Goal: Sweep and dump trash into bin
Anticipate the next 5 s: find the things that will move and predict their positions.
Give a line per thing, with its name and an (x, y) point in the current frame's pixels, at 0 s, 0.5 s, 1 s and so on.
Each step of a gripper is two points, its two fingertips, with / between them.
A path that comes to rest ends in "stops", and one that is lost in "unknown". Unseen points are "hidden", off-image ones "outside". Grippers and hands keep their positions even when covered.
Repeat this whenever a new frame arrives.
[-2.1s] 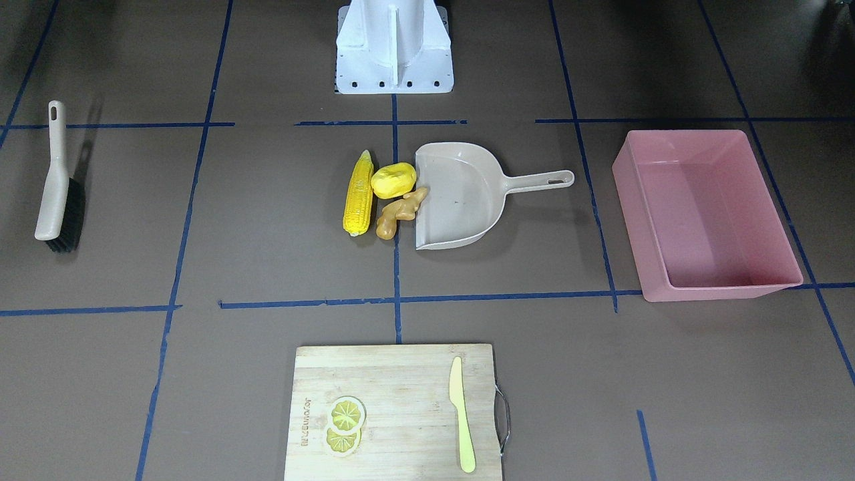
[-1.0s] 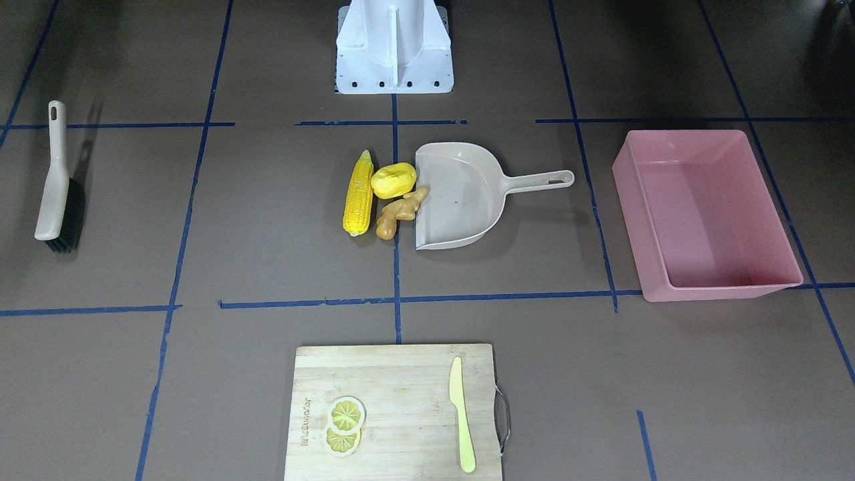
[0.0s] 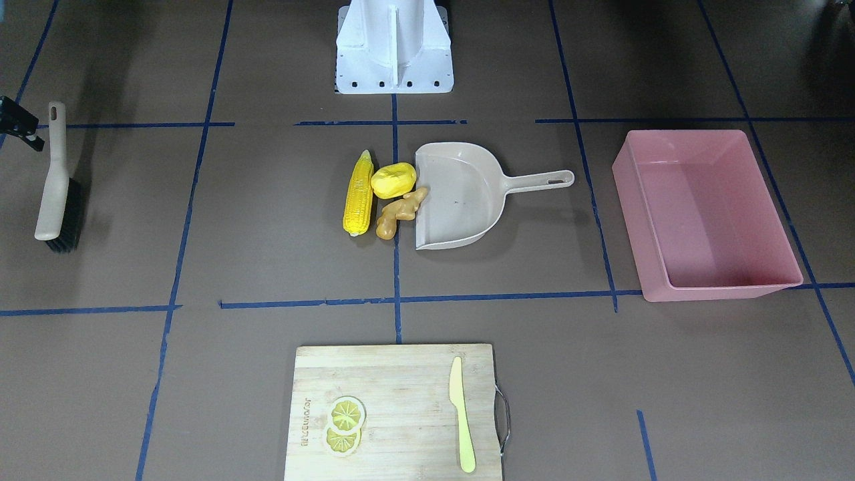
white brush with black bristles: (57, 190) (57, 190) (57, 190) (60, 193) (66, 199) (72, 204) (77, 206) stops
robot's left gripper: outside outside outside outside outside/(854, 183) (784, 225)/(735, 185) (626, 203)/(599, 157) (540, 186)/(526, 141) (533, 195)/(525, 153) (533, 204)/(526, 163) (525, 206)/(519, 166)
robot's right gripper: (52, 149)/(2, 153) (71, 157)/(24, 161) (77, 160)/(49, 163) (74, 161)/(62, 163) (78, 169)/(65, 171) (86, 176)/(74, 177) stops

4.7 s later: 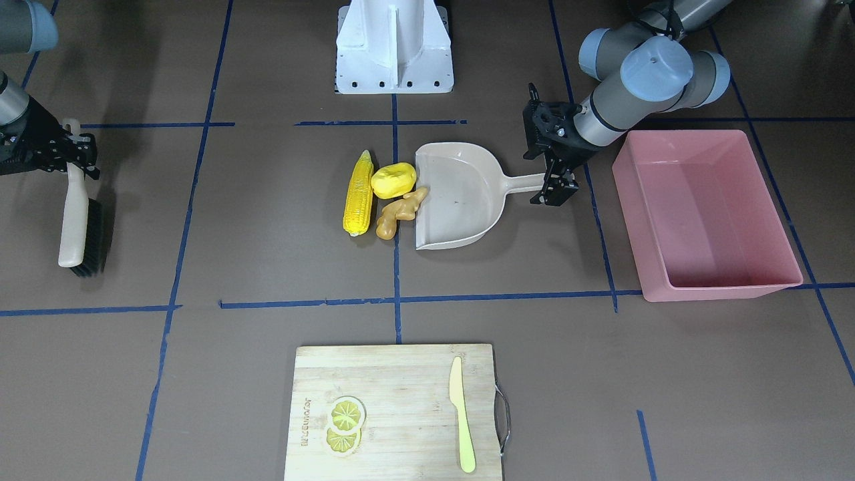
white brush with black bristles: (79, 208) (78, 208) (77, 208) (77, 208) (77, 208) (81, 208) (90, 206) (130, 201) (170, 196) (210, 189) (251, 183)
yellow corn cob: (358, 195) (358, 195) (355, 195) (349, 195) (312, 194) (298, 194) stops
yellow potato: (394, 180) (394, 180) (389, 185) (381, 193) (375, 199) stops
robot's left gripper: (530, 206)/(523, 166) (517, 208)/(511, 168) (505, 213)/(498, 176) (505, 213)/(502, 197) (508, 212)/(505, 198) (515, 213)/(511, 199) (517, 203)/(514, 189) (513, 194)/(510, 180) (509, 196)/(506, 182) stops
robot's right gripper: (91, 181)/(79, 183) (90, 181)/(78, 182) (90, 180)/(77, 182) (90, 180)/(77, 182) (90, 180)/(77, 182) (91, 180)/(79, 181) (99, 177)/(87, 179) (132, 172)/(120, 174) (181, 168)/(169, 169) (231, 164)/(220, 165) (280, 158)/(269, 158)

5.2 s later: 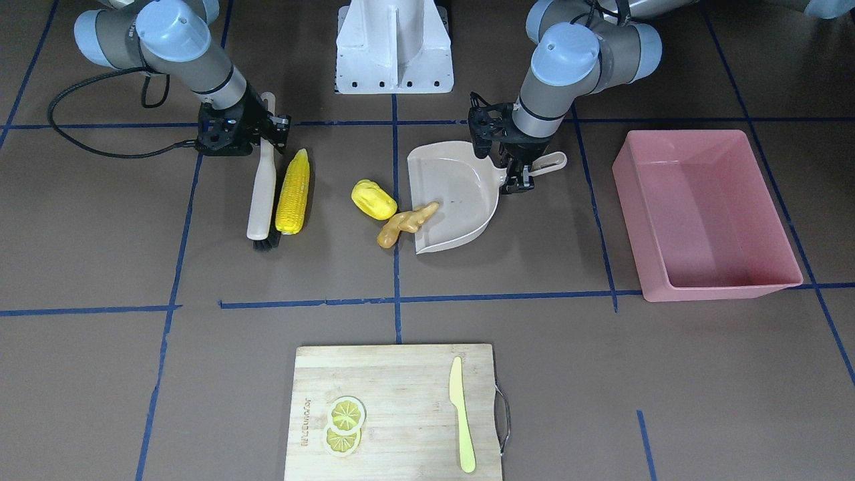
white brush with black bristles: (265, 180) (310, 177) (335, 178) (357, 181) (375, 181) (392, 181) (408, 180) (418, 176) (423, 171) (412, 166) (397, 164)
yellow corn cob: (293, 194) (334, 190) (359, 190) (381, 190) (399, 189) (415, 187) (431, 186) stops
yellow potato: (374, 200) (375, 199) (391, 194) (409, 189) (424, 183) (438, 177) (451, 171) (458, 168) stops
brown ginger root: (406, 223) (406, 223) (410, 225) (415, 228) (425, 228) (437, 228) (450, 228) (457, 223) stops
robot's right gripper: (295, 155)/(284, 155) (328, 156)/(317, 155) (351, 157)/(340, 157) (375, 161)/(363, 161) (393, 164)/(382, 163) (416, 163)/(404, 163) (427, 157)/(415, 158) (434, 153)/(423, 153) (441, 149)/(429, 151) (434, 132)/(422, 134) (408, 141)/(396, 142)

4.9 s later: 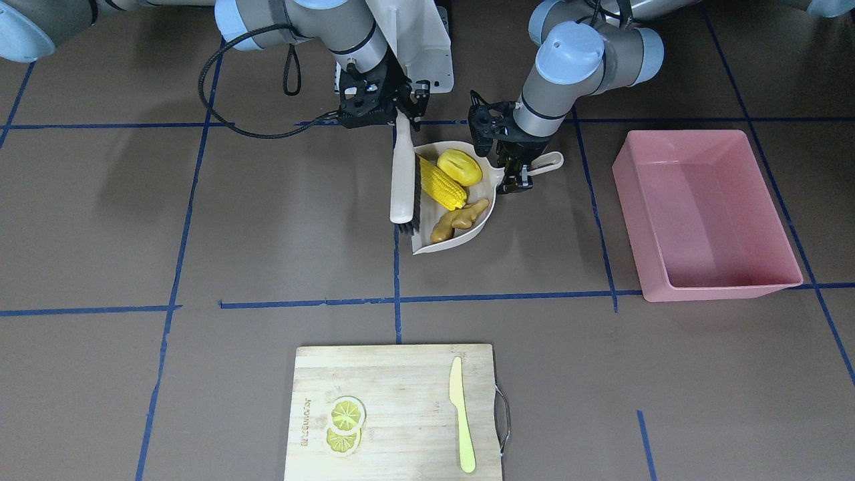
white brush with black bristles: (403, 162) (377, 172) (339, 182) (300, 191) (275, 196) stops
white dustpan: (458, 194) (457, 194) (468, 196) (481, 199) (519, 201) (601, 205) (689, 214) (776, 223) (805, 221) (827, 217) (833, 209)
yellow corn cob: (434, 180) (429, 179) (438, 181) (449, 184) (485, 186) (565, 190) (649, 200) (730, 210) (763, 209) (762, 214) (700, 229)
yellow potato: (460, 167) (457, 168) (467, 168) (478, 168) (513, 168) (591, 171) (675, 180) (757, 188) (795, 188) (798, 190) (738, 193)
brown ginger root: (458, 219) (456, 220) (472, 224) (490, 229) (532, 233) (616, 237) (706, 246) (793, 255) (820, 254) (812, 254) (741, 254)
robot's left gripper: (500, 196)/(497, 183) (496, 196)/(492, 183) (491, 193)/(485, 179) (503, 190)/(496, 176) (559, 197)/(549, 183) (643, 191)/(631, 176) (738, 203)/(724, 188) (827, 210)/(812, 195) outside outside outside
robot's right gripper: (420, 134)/(408, 136) (359, 148)/(347, 149) (309, 159)/(296, 160) (287, 163)/(274, 163) stops

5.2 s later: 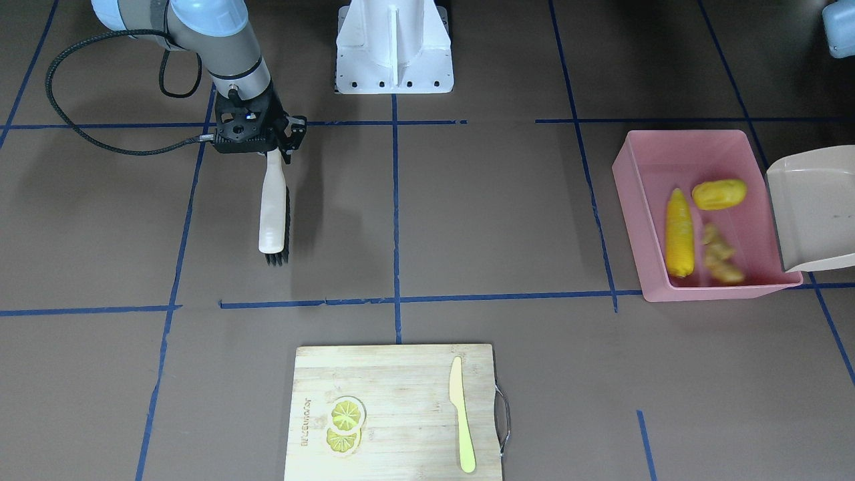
white dustpan: (835, 206) (826, 203) (817, 201) (741, 193) (645, 183) (550, 173) (501, 173) (472, 177) (449, 181) stops
yellow corn cob: (680, 234) (672, 231) (663, 229) stops
yellow potato: (719, 194) (720, 203) (721, 213) stops
robot's left gripper: outside outside outside (854, 183)/(838, 167) (744, 181)/(731, 165) (604, 172)/(597, 156) (526, 177)/(522, 162) (494, 186)/(492, 172) (491, 190)/(489, 176) (492, 192)/(490, 177) (498, 202)/(493, 169)

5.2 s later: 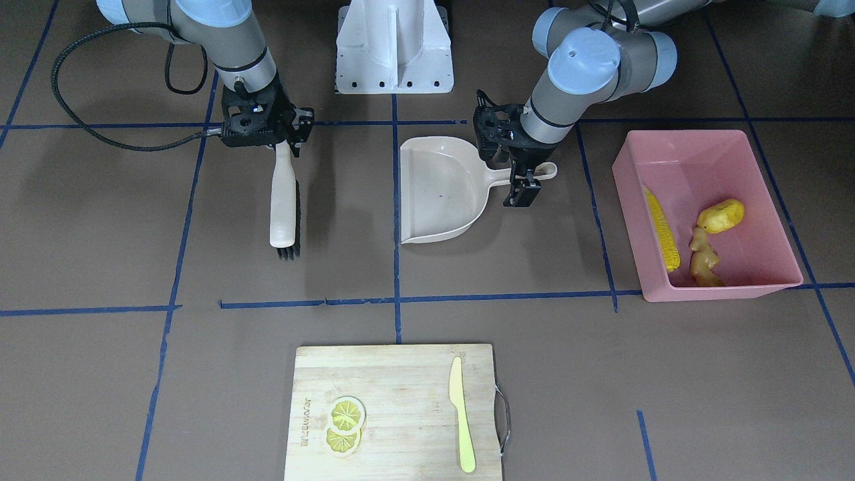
white brush with black bristles: (285, 190) (276, 193) (243, 201) (195, 212) (142, 221) (50, 217) (9, 225) (2, 215) (6, 208) (17, 208) (28, 207)
robot's left gripper: (507, 208)/(499, 167) (571, 231)/(551, 189) (686, 243)/(647, 202) (836, 215)/(774, 196) outside/(850, 170) outside outside stops
robot's right gripper: (296, 160)/(283, 161) (289, 159)/(276, 160) (264, 167)/(250, 168) (220, 178)/(206, 179) (152, 184)/(137, 186) (48, 177)/(32, 180) outside outside (30, 169)/(17, 169) (40, 173)/(28, 173) (44, 174)/(30, 174)

